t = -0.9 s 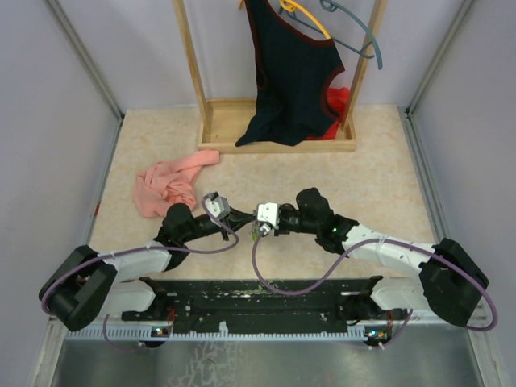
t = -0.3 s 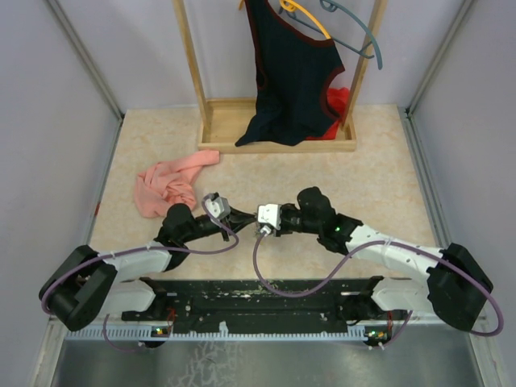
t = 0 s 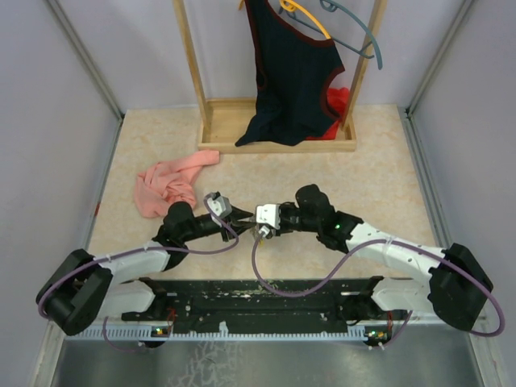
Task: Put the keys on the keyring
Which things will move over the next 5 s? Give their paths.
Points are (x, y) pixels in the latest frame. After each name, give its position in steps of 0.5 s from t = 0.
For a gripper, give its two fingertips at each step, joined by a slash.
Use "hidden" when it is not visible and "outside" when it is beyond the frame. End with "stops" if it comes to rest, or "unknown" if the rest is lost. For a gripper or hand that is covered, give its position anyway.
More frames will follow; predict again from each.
robot's left gripper: (254, 215)/(256, 223) (257, 214)/(259, 221) (259, 217)/(259, 217) (257, 217)/(257, 217) (255, 214)/(255, 214) (253, 209)/(255, 211) (251, 209)/(255, 215) (255, 213)/(258, 218) (256, 221)/(258, 223) (255, 218)/(255, 218) (256, 216)/(256, 216)

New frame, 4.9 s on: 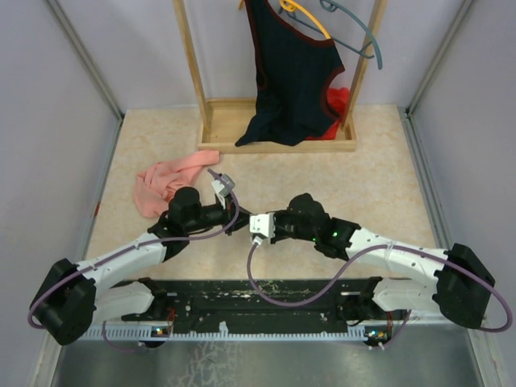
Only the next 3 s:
large keyring with tagged keys: hidden hidden (256, 227) (258, 225) (263, 224) (271, 226) (272, 226)
robot's left gripper: (256, 216)/(256, 216) (255, 214)/(255, 214) (254, 211)/(254, 212) (238, 202)/(245, 209) (213, 210)/(226, 214) (184, 208)/(206, 207) (160, 204)/(180, 205)
robot's right gripper: (260, 220)/(260, 219) (260, 218)/(260, 217) (260, 217)/(260, 216) (268, 217)/(268, 216) (292, 225)/(294, 223) (301, 212)/(326, 201) (327, 210)/(356, 203)

